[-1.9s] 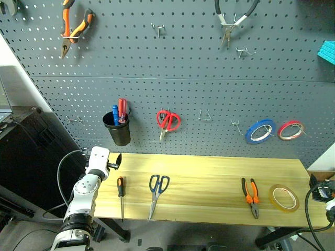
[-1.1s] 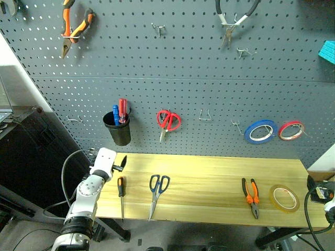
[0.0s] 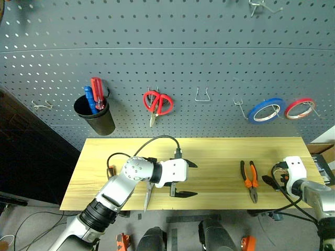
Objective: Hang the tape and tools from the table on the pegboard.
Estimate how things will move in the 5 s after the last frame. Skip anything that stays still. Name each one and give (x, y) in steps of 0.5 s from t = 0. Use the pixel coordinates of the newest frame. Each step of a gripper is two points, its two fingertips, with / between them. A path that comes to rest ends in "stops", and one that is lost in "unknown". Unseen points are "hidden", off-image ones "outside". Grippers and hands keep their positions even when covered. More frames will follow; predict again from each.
yellow tape roll: (282, 179) (286, 179) (288, 166) (276, 146) (253, 118) (241, 112) (238, 112) stops
orange and black pliers: (250, 181) (252, 181) (252, 180) (250, 179) (251, 179) (252, 180) (250, 179) (249, 179) (248, 177) (215, 146) (199, 75)
left gripper: (198, 167)/(198, 193) (207, 168)/(207, 196) (204, 153)/(208, 180) (196, 138)/(205, 162) (189, 127)/(204, 148) (189, 126)/(204, 146) (195, 138)/(204, 161) (196, 142)/(203, 167) (195, 145)/(202, 170) (166, 142)/(179, 161) (166, 129)/(183, 146)
right gripper: (262, 177)/(285, 172) (273, 177)/(282, 175) (270, 168)/(278, 166) (254, 152)/(260, 150) (234, 127)/(240, 124) (224, 136)/(243, 129) (235, 168)/(260, 166) (241, 176)/(258, 176) (243, 176)/(252, 176) (210, 146)/(220, 144) (191, 76)/(210, 70)

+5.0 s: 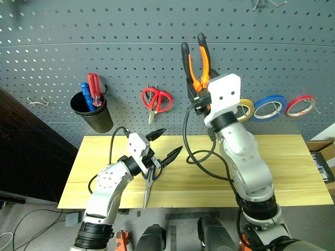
orange and black pliers: (199, 75) (196, 71) (199, 80) (203, 87) (207, 88) (209, 88) (210, 88) (211, 88) stops
blue-handled scissors: (150, 181) (149, 182) (149, 182) (149, 182) (151, 181) (151, 179) (150, 177) (149, 175) (152, 147) (155, 121) (162, 112)
left gripper: (166, 129)/(183, 146) (171, 119)/(188, 136) (171, 121)/(188, 136) (160, 145)/(176, 157) (139, 178)/(158, 183) (137, 183)/(152, 186) (140, 180)/(149, 183) (143, 178)/(146, 179) (146, 150)/(148, 152) (148, 125)/(150, 128) (153, 122)/(158, 126)
right gripper: (191, 76)/(210, 70) (188, 73)/(208, 66) (189, 92)/(212, 85) (189, 124)/(210, 113) (175, 163)/(191, 145) (178, 172)/(191, 152) (185, 173)/(197, 151) (192, 174)/(203, 151) (199, 171)/(210, 146) (200, 159)/(212, 134) (196, 145)/(209, 120)

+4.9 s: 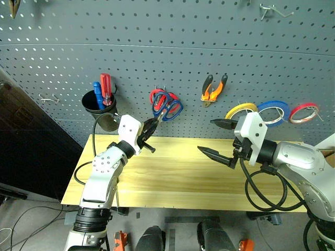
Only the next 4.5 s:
yellow tape roll: (241, 116) (239, 115) (243, 117) (243, 117) (242, 117) (247, 123) (244, 126) (241, 129) (238, 131) (236, 132)
orange and black pliers: (213, 90) (209, 90) (215, 91) (215, 90) (215, 92) (221, 97) (217, 102) (215, 105) (212, 108) (210, 111)
blue-handled scissors: (162, 112) (160, 113) (166, 112) (164, 113) (163, 115) (172, 118) (171, 121) (171, 124) (170, 126) (169, 128)
black and orange screwdriver: (115, 184) (114, 185) (116, 183) (116, 183) (113, 184) (120, 163) (116, 115) (120, 99) (123, 107) (127, 115)
left gripper: (157, 118)/(159, 120) (139, 140)/(155, 147) (96, 175)/(117, 177) (110, 176)/(118, 177) (110, 179)/(115, 180) (121, 157)/(125, 159) (115, 110)/(121, 111) (110, 78)/(124, 81) (119, 103)/(138, 106) (129, 128)/(152, 131)
right gripper: (197, 146)/(210, 121) (190, 139)/(206, 115) (178, 159)/(191, 135) (168, 176)/(175, 148) (171, 176)/(177, 149) (178, 167)/(185, 139) (190, 152)/(198, 123) (200, 139)/(210, 110) (211, 141)/(228, 126) (222, 144)/(247, 141)

